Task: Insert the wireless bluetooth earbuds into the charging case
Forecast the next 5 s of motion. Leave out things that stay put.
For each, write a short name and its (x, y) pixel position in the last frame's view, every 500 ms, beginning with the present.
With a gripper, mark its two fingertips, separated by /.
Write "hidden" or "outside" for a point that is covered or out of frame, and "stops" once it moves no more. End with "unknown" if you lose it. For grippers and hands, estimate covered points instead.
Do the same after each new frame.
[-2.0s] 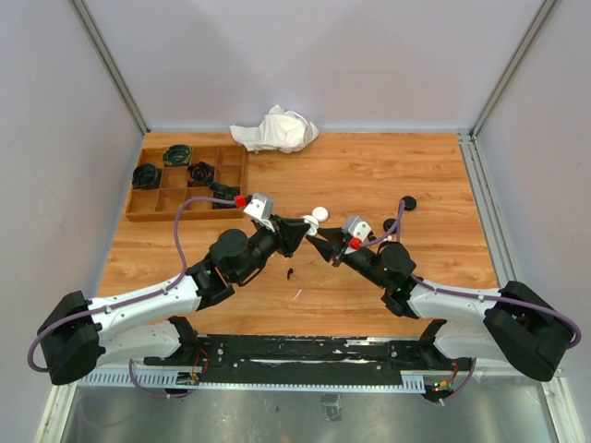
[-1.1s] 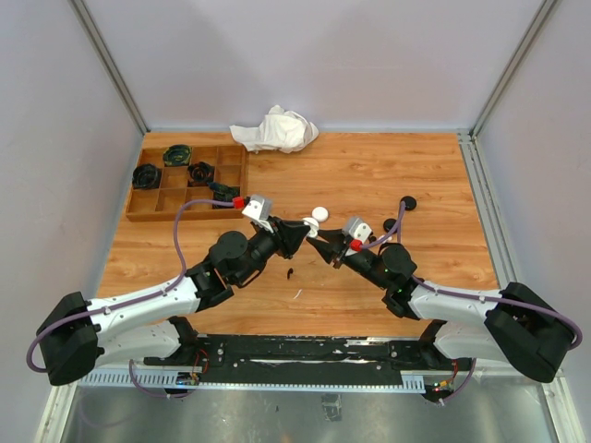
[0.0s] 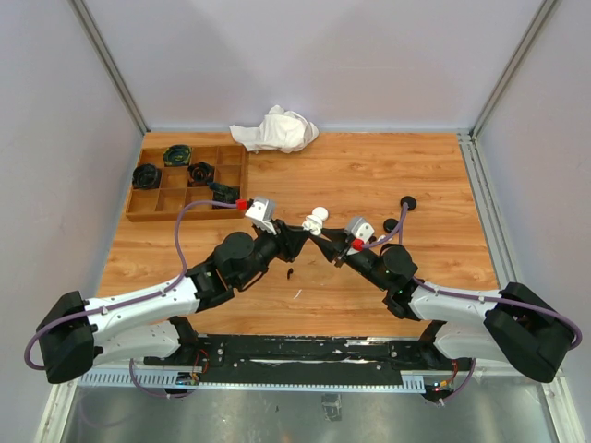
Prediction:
white charging case: (312, 224) (313, 224) (313, 224) (313, 224) (312, 224) (312, 224) (312, 224) (312, 227) (310, 236) (308, 247) (312, 243)
robot's left gripper: (304, 228)/(309, 230) (304, 225)/(310, 227) (305, 223)/(310, 224) (303, 222)/(309, 223) (302, 224)/(307, 226) (302, 226)/(309, 229) (307, 230)/(318, 234) (311, 231)/(323, 237) (292, 219)/(308, 226) (303, 231)/(314, 240) (308, 237)/(317, 246)
robot's right gripper: (310, 235)/(314, 229) (309, 234)/(314, 228) (309, 234)/(314, 228) (309, 234)/(313, 228) (309, 234)/(313, 228) (309, 234)/(313, 229) (309, 234)/(313, 228) (309, 234)/(313, 228) (308, 244)/(312, 237) (306, 253)/(308, 246) (310, 250)/(312, 243)

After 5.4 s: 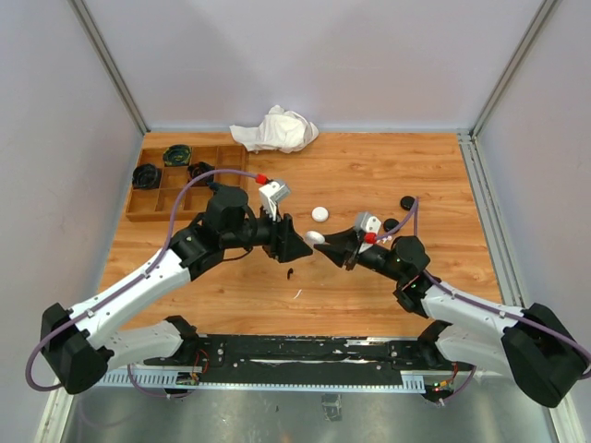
white charging case: (315, 238) (365, 234) (406, 253) (416, 262) (418, 266) (418, 266) (418, 266) (418, 266) (418, 266) hidden (418, 266)
black charging case: (392, 225) (392, 225) (392, 225) (392, 225) (392, 225) (392, 225) (390, 225) hidden hidden hidden (310, 226)
robot's left gripper: (302, 241)/(312, 250) (251, 217)/(275, 223) (231, 224)/(258, 227) (226, 222)/(253, 225) (226, 221)/(253, 224) (228, 222)/(254, 226) (229, 222)/(254, 226) (231, 222)/(257, 227) (250, 223)/(269, 225) (275, 227)/(289, 230) (291, 232)/(302, 234)
robot's right gripper: (315, 243)/(319, 237) (365, 239)/(371, 238) (407, 256)/(412, 259) (411, 260)/(428, 272) (397, 230)/(425, 235) (386, 227)/(410, 227) (381, 231)/(400, 229) (383, 230)/(397, 228) (358, 223)/(373, 217) (318, 233)/(332, 223) (301, 233)/(314, 221)

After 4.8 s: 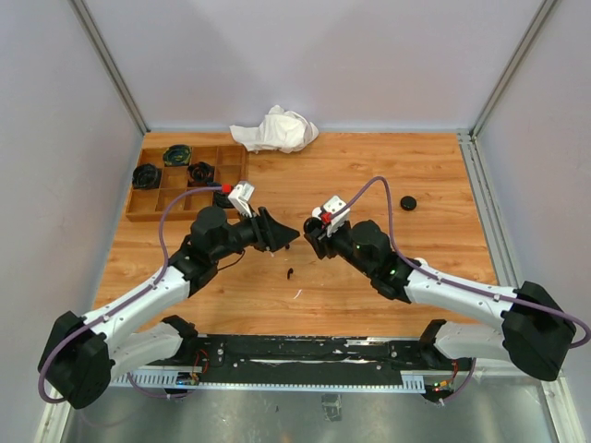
black charging case: (312, 226) (307, 224) (303, 227) (299, 229) (299, 229) (295, 226) (300, 234) (305, 243) stops
robot's left gripper: (287, 229)/(299, 232) (290, 230)/(300, 232) (290, 230)/(299, 232) (287, 221)/(296, 224) (293, 224)/(297, 226) (290, 222)/(295, 225) (298, 231)/(301, 236) (303, 237)/(305, 243) (304, 242)/(305, 249) (299, 236)/(304, 252) (296, 226)/(304, 243)
robot's right gripper: (306, 233)/(319, 222) (298, 232)/(311, 220) (297, 233)/(310, 220) (291, 238)/(302, 224) (291, 237)/(302, 223) (301, 240)/(317, 215) (309, 259)/(315, 228) (304, 261)/(305, 240) (304, 256)/(304, 248) stops

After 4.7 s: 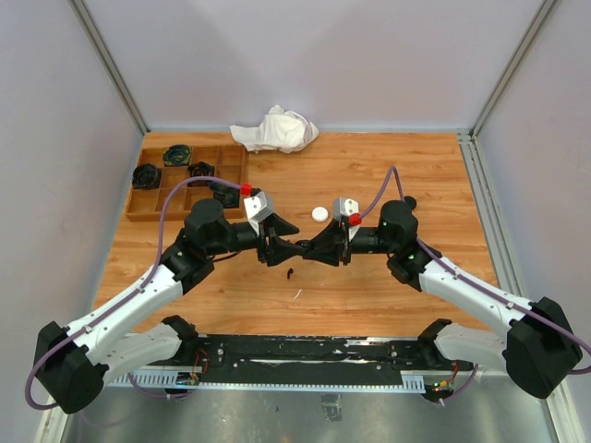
black charging case: (306, 246) (305, 245) (309, 242) (331, 234) (339, 231) (342, 229) (342, 229) (341, 229) (340, 231) (340, 231) (333, 237)
robot's left gripper: (299, 231)/(305, 249) (294, 219)/(303, 236) (286, 213)/(300, 225) (281, 240)/(297, 245) (284, 262)/(298, 266) (286, 266)/(297, 270) (289, 268)/(294, 270) (284, 263)/(288, 264) (280, 264)/(287, 266) (281, 265)/(287, 267) (282, 251)/(286, 252)
robot's right gripper: (303, 255)/(303, 247) (303, 255)/(303, 247) (308, 251)/(310, 243) (330, 243)/(335, 238) (338, 236)/(343, 232) (338, 236)/(344, 231) (338, 236)/(344, 231) (338, 236)/(343, 231) (337, 238)/(342, 233) (337, 238)/(342, 233) (330, 244)/(335, 239)

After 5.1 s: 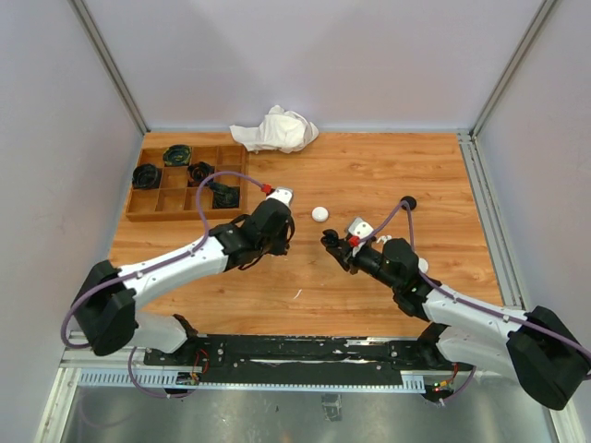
black charging case: (330, 239) (322, 236) (314, 232) (312, 231) (312, 230) stops
robot's left gripper: (281, 240)/(286, 241) (288, 224)/(292, 226) (294, 223)/(298, 225) (301, 220)/(306, 222) (305, 223)/(309, 226) (304, 223)/(308, 226) (303, 226)/(309, 230) (303, 227)/(314, 235) (295, 222)/(316, 232) (290, 224)/(310, 232) (281, 219)/(301, 224)
robot's right gripper: (327, 247)/(332, 241) (316, 246)/(320, 240) (309, 240)/(314, 233) (304, 239)/(309, 233) (305, 238)/(309, 232) (304, 239)/(309, 232) (304, 238)/(309, 232) (305, 238)/(310, 231) stops

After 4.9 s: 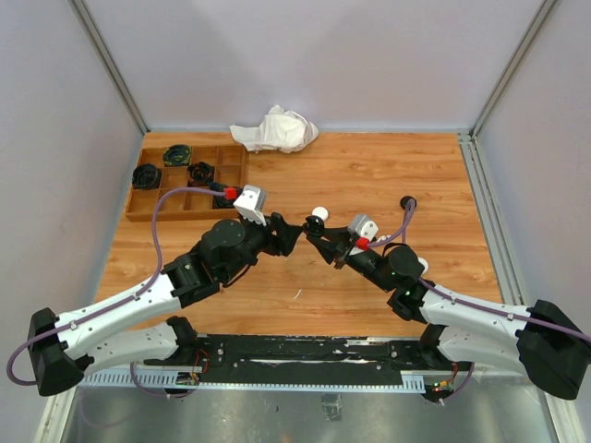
black charging case: (314, 226) (313, 230) (313, 231) (312, 231) (311, 234) (310, 234) (309, 234) stops
robot's left gripper: (281, 219)/(301, 225) (287, 219)/(303, 227) (301, 221)/(309, 224) (299, 228)/(307, 231) (302, 232)/(309, 234) (303, 232)/(310, 234) (302, 232)/(306, 234) (297, 229)/(301, 230) (298, 227)/(302, 229) (299, 228)/(303, 231) (302, 233)/(305, 236)

